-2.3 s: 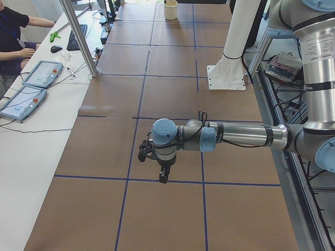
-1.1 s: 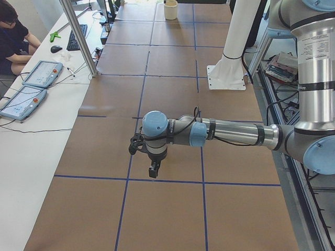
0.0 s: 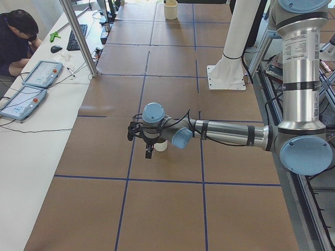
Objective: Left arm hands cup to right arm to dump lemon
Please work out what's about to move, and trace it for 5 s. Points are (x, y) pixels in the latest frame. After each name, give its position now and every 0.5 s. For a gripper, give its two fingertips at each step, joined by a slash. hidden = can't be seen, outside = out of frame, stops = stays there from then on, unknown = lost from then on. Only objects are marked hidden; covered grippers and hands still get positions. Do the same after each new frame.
white cup with handle: (160, 144) (160, 144) (160, 144) (159, 143) (156, 136) (154, 129) (146, 106) (144, 90) (146, 78) (147, 68) (149, 65)
robot's left gripper: (148, 156)/(151, 141) (155, 152)/(155, 138) (159, 152)/(159, 139) (159, 149)/(159, 143) (158, 142)/(158, 142) (154, 131)/(154, 131) (143, 106)/(143, 106) (148, 83)/(148, 83) (149, 70)/(149, 70) (148, 68)/(148, 68) (147, 67)/(147, 66)
robot's right gripper: (166, 4)/(165, 0) (166, 4)/(165, 0) (166, 4)/(165, 0) (166, 4)/(165, 0) (165, 4)/(165, 0) (164, 4)/outside (160, 6)/(156, 2) (151, 15)/(146, 11) (148, 26)/(142, 23) (150, 42)/(142, 38) (155, 56)/(147, 51)

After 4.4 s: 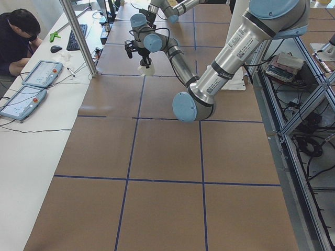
white cup with handle: (147, 68) (148, 66) (150, 64) (151, 61) (154, 60) (155, 59) (156, 58) (156, 58) (156, 58) (153, 49) (150, 40)
robot's left gripper: (148, 68)/(148, 68) (147, 67)/(147, 67) (148, 64)/(148, 64) (152, 62)/(152, 61) (156, 61)/(155, 60) (157, 59)/(157, 58) (157, 58)/(157, 57) (158, 58)/(157, 57) (155, 60)/(152, 52) (149, 77)/(148, 66) (144, 94)/(146, 83)
robot's right gripper: (149, 40)/(142, 36) (154, 54)/(146, 49) (159, 61)/(151, 55) (160, 62)/(152, 56) (161, 62)/(153, 56) (161, 63)/(153, 57) (161, 63)/(153, 57) (160, 63)/(154, 58) (160, 63)/(153, 58) (156, 60)/(151, 55) (151, 49)/(147, 43)

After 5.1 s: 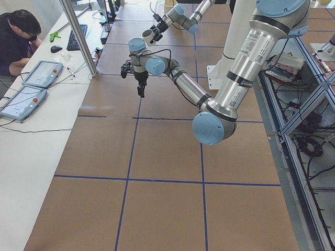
white cup with handle: (150, 38) (158, 25) (165, 13) (169, 6) (171, 2) (170, 2) (170, 1) (170, 1) hidden hidden hidden
robot's left gripper: (143, 97)/(145, 86) (141, 105)/(144, 94) (143, 107)/(145, 96) (144, 106)/(146, 95) (144, 106)/(146, 94) (144, 105)/(146, 94) stops
robot's right gripper: (151, 44)/(147, 39) (158, 27)/(156, 21) (167, 17)/(164, 12) (172, 11)/(170, 8) (173, 3)/(172, 3) outside/(172, 0) outside/(169, 1) outside/(168, 0) outside outside outside

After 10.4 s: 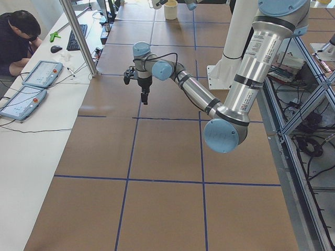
white cup with handle: (156, 3) (154, 15) (152, 27) (151, 39) (151, 51) (153, 54) (154, 56) stops
robot's left gripper: (146, 104)/(148, 93) (148, 101)/(151, 90) (150, 93)/(152, 82) (149, 80)/(150, 70) (150, 71)/(149, 61) (152, 63)/(150, 53) (152, 61)/(150, 51) (153, 62)/(152, 53) (157, 62)/(155, 54) (157, 60)/(156, 58) (156, 59)/(156, 59)
robot's right gripper: (155, 9)/(153, 4) (148, 21)/(145, 15) (145, 37)/(141, 31) (148, 50)/(144, 44) (152, 58)/(148, 51) (153, 60)/(150, 52) (155, 63)/(152, 55) stops

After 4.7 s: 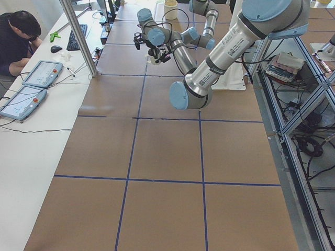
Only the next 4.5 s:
white cup with handle: (154, 56) (154, 56) (154, 56) (154, 57) (150, 69) (145, 83) (140, 96) (144, 109) (150, 123) (156, 137)
robot's left gripper: (156, 59)/(156, 59) (156, 59)/(156, 59) (156, 59)/(156, 59) (155, 60)/(155, 60) (145, 65)/(145, 64) (134, 76)/(134, 76) (137, 97)/(137, 96) (146, 120)/(146, 119) (154, 138)/(154, 138) (158, 144)/(158, 144)
robot's right gripper: (156, 63)/(152, 55) (156, 63)/(152, 55) (156, 63)/(153, 54) (157, 64)/(153, 55) (159, 65)/(155, 56) (157, 63)/(153, 55) (147, 59)/(144, 51) (139, 46)/(137, 39) (139, 30)/(137, 25) (142, 21)/(139, 16)

